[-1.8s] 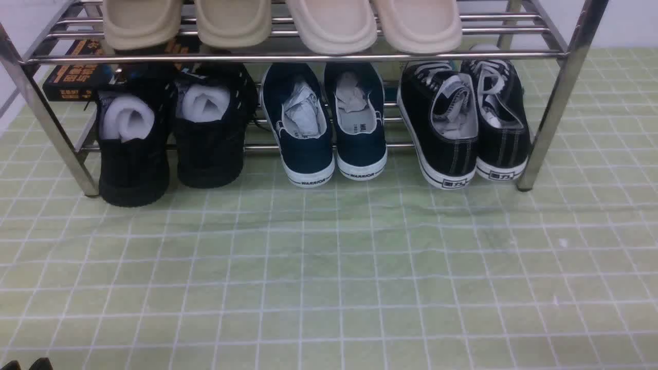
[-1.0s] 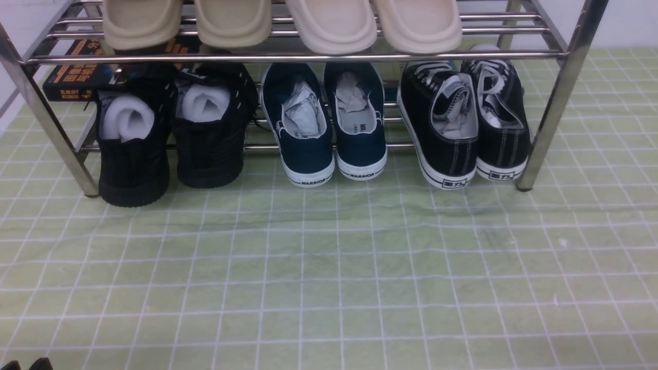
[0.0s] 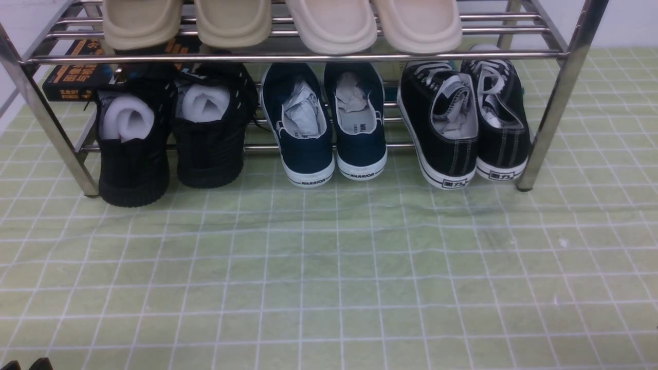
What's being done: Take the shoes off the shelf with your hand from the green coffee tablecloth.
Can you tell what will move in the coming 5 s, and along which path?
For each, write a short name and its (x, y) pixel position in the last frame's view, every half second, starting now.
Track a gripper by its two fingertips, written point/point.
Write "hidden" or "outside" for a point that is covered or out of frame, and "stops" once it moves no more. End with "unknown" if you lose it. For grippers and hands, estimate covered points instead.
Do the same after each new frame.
navy slip-on shoe: (298, 121) (298, 121) (298, 121) (298, 121) (298, 121) (299, 121) (300, 125) (298, 124) (328, 202) (361, 287) (341, 301)
robot's right gripper: outside outside (570, 296)/(571, 296) (391, 238)/(393, 237) (271, 149)/(296, 138) (275, 143)/(309, 127) (285, 143)/(289, 141) (280, 117)/(285, 116) (258, 143)/(265, 139) (366, 319)/(371, 316) (308, 302)/(314, 299)

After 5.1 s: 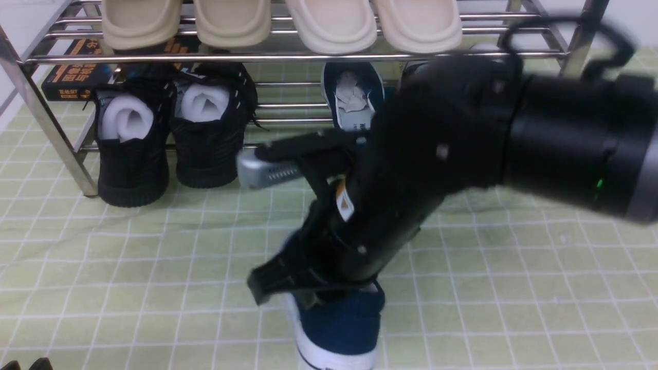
navy slip-on shoe: (334, 300) (326, 261) (317, 270) (307, 279) stops
navy slip-on shoe: (357, 118) (357, 118) (357, 118) (357, 118) (357, 118) (357, 118) (359, 119) (361, 121) (365, 144) (391, 189) (421, 235)
robot's right gripper: (306, 299)/(311, 297) (296, 263)/(302, 260) (272, 318)/(282, 313) (247, 285)/(299, 254) (378, 268)/(378, 268) (352, 157)/(359, 155) (312, 131)/(345, 117) (338, 128)/(346, 125) (353, 136)/(356, 135) (395, 111)/(399, 109) (479, 280)/(483, 279)

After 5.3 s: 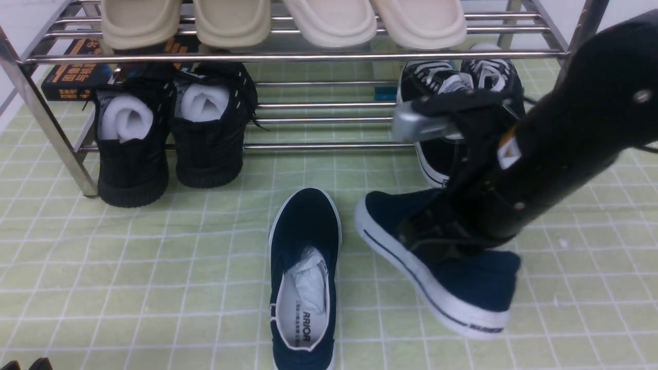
navy slip-on shoe: (439, 262) (416, 263) (394, 263) (387, 273) stops
robot's right gripper: (429, 255)/(433, 253) (405, 227)/(409, 225) (369, 275)/(375, 273) (362, 318)/(399, 298) (419, 180)/(424, 175) (639, 286)/(639, 286) (575, 337)/(576, 336) (575, 337)/(577, 335) (657, 338)/outside outside outside

